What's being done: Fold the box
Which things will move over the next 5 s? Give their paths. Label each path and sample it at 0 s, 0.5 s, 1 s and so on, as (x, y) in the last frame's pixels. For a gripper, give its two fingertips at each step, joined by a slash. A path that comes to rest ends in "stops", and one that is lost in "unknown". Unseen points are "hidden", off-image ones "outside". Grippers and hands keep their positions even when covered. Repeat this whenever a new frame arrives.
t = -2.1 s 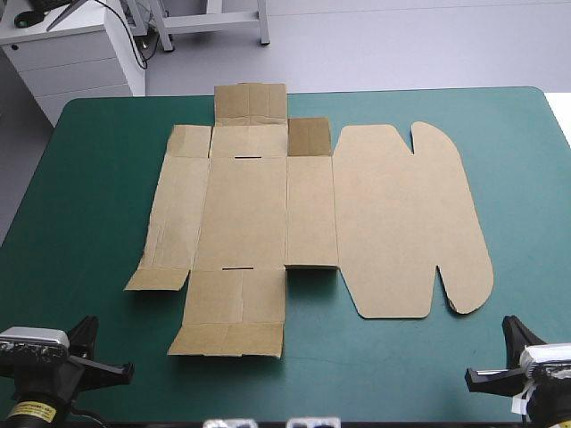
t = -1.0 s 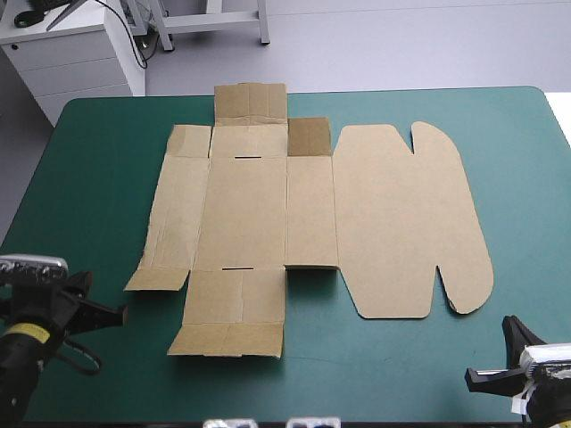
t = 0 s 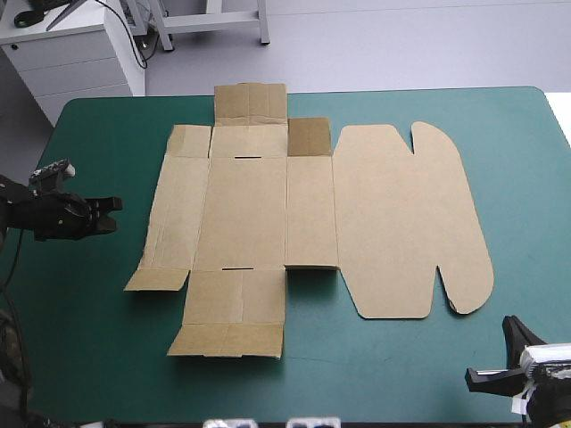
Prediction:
brown cardboard box: (310, 220) (310, 220) (310, 220) (310, 220) (310, 220) (287, 211) (261, 205) (280, 235) (299, 265) (313, 290) (311, 291)
left gripper: (115, 226)/(121, 203) (129, 243)/(146, 232) (138, 243)/(164, 229) (155, 237)/(184, 225) (171, 231)/(184, 225) (164, 210)/(170, 208) (155, 184)/(161, 183) (194, 178)/(199, 169) (233, 172)/(238, 154) (264, 170)/(268, 146) (260, 181)/(263, 162)
right gripper: (467, 377)/(508, 317) (467, 377)/(508, 317) (467, 377)/(508, 317) (467, 377)/(508, 317) (467, 377)/(508, 317) (469, 372)/(511, 310) (471, 365)/(514, 300) (466, 364)/(505, 305) (460, 363)/(495, 309) (455, 346)/(487, 300) (450, 263)/(481, 234)

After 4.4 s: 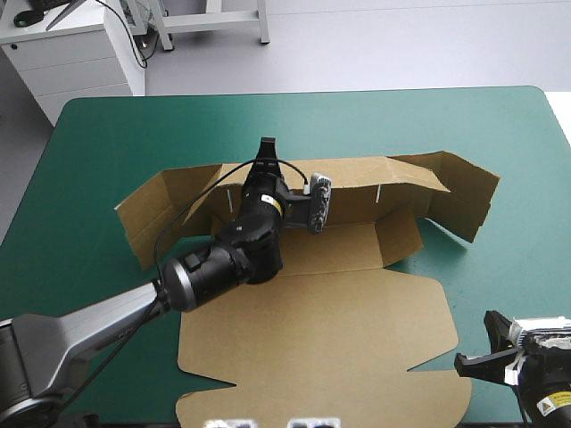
brown cardboard box: (314, 290) (311, 291) (308, 292) (307, 292) (306, 292) (302, 293) (293, 296) (290, 297) (288, 296) (286, 296) (281, 294)
left gripper: (265, 168)/(269, 143) (261, 179)/(264, 159) (257, 190)/(259, 176) (255, 194)/(257, 183) (255, 192)/(257, 180) (254, 187)/(257, 176) (252, 185)/(254, 173) (252, 184)/(254, 172) (258, 185)/(261, 174) stops
right gripper: (456, 362)/(488, 312) (451, 279)/(482, 247) (446, 196)/(476, 181) (426, 156)/(449, 156) (409, 156)/(422, 166) (411, 172)/(422, 183) (414, 189)/(425, 201) (419, 202)/(432, 213) (423, 219)/(432, 228) (424, 239)/(431, 244) (423, 262)/(430, 265)

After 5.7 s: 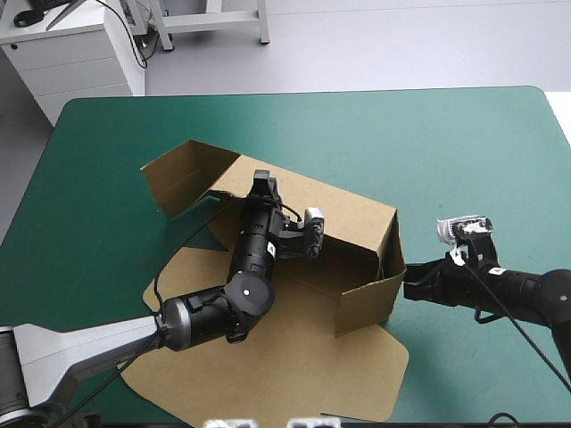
left gripper: (260, 183)/(262, 172) (263, 184)/(266, 173) (263, 184)/(266, 173) (262, 183)/(265, 172) (261, 182)/(263, 171) (263, 183)/(266, 172) (265, 180)/(267, 169) (266, 177)/(268, 166) (265, 175)/(268, 164) (264, 174)/(267, 163) (282, 177)/(285, 148)
right gripper: (400, 272)/(405, 287) (386, 281)/(389, 286) (366, 294)/(370, 297) (349, 289)/(376, 279) (353, 292)/(361, 265) (357, 288)/(372, 258) (359, 280)/(377, 253) (361, 272)/(377, 249) (360, 258)/(378, 239) (359, 241)/(379, 226) (360, 238)/(380, 222)

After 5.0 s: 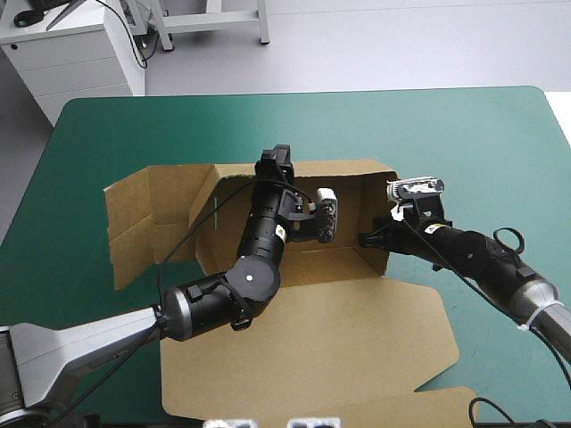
brown cardboard box: (282, 294) (288, 284) (289, 282) (291, 278) (303, 276) (327, 284) (327, 278) (327, 276) (327, 276) (328, 276) (332, 277)
left gripper: (280, 177)/(283, 147) (301, 180)/(300, 157) (245, 166)/(236, 185) (133, 152)/(162, 205) (98, 172)/(123, 210) (102, 177)/(120, 212) (105, 172)/(123, 209) (106, 170)/(125, 209) (107, 171)/(126, 209) stops
right gripper: (360, 239)/(380, 223) (360, 228)/(382, 214) (360, 226)/(382, 212) (362, 223)/(385, 212) (369, 214)/(393, 207) (378, 201)/(404, 198) (368, 184)/(395, 187) (364, 179)/(390, 187) (366, 172)/(386, 186) (368, 167)/(385, 185) (369, 179)/(390, 194)

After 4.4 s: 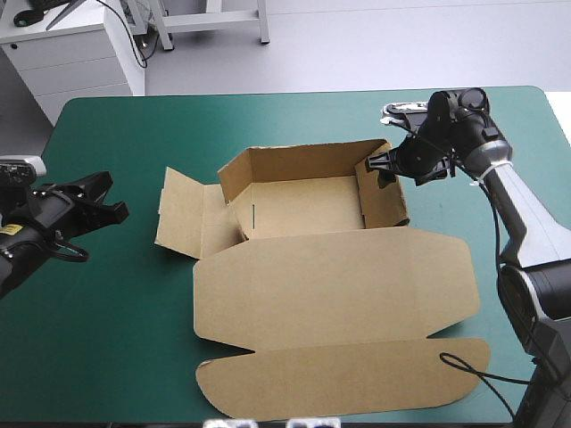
brown cardboard box: (327, 276) (331, 277) (336, 278) (344, 268) (370, 233) (360, 220) (323, 223) (328, 230) (346, 226) (354, 226) (352, 229)
left gripper: (109, 173)/(127, 210) (109, 175)/(127, 211) (109, 176)/(127, 212) (107, 180)/(127, 212) (112, 182)/(131, 201) (122, 190)/(138, 196) (136, 199)/(147, 203) (170, 192)/(178, 197) (198, 183)/(204, 188) (216, 173)/(220, 178) (225, 169)/(227, 175)
right gripper: (368, 165)/(384, 183) (369, 177)/(389, 192) (370, 189)/(395, 202) (378, 187)/(406, 195) (418, 162)/(444, 157) (429, 164)/(451, 151) (413, 165)/(429, 148) (399, 161)/(418, 154) (399, 155)/(419, 151) (393, 155)/(416, 152) (387, 157)/(410, 155)

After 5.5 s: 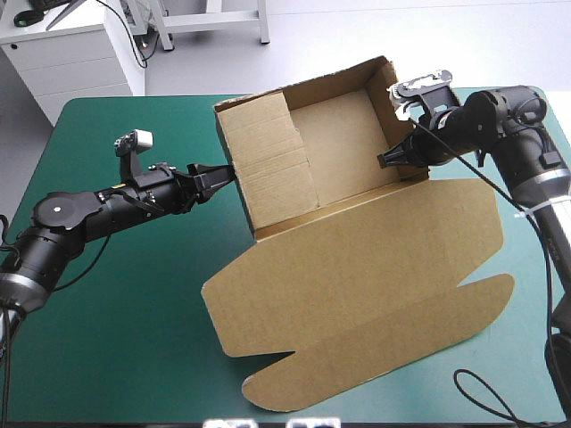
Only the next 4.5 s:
brown cardboard box: (348, 234) (348, 236) (352, 238) (355, 239) (353, 238) (349, 239) (344, 240) (338, 239) (325, 231) (325, 255)
left gripper: (233, 168)/(234, 175) (237, 164)/(239, 172) (243, 167)/(245, 175) (258, 176)/(260, 183) (239, 191)/(254, 182) (232, 193)/(253, 182) (229, 192)/(254, 182) (227, 189)/(254, 180) (227, 174)/(253, 168) (234, 174)/(269, 168)
right gripper: (379, 160)/(404, 159) (379, 162)/(404, 160) (379, 164)/(404, 161) (381, 164)/(406, 161) (377, 163)/(402, 160) (371, 164)/(398, 161) (366, 166)/(393, 162) (361, 167)/(388, 163) (357, 163)/(385, 160) (351, 177)/(385, 176)

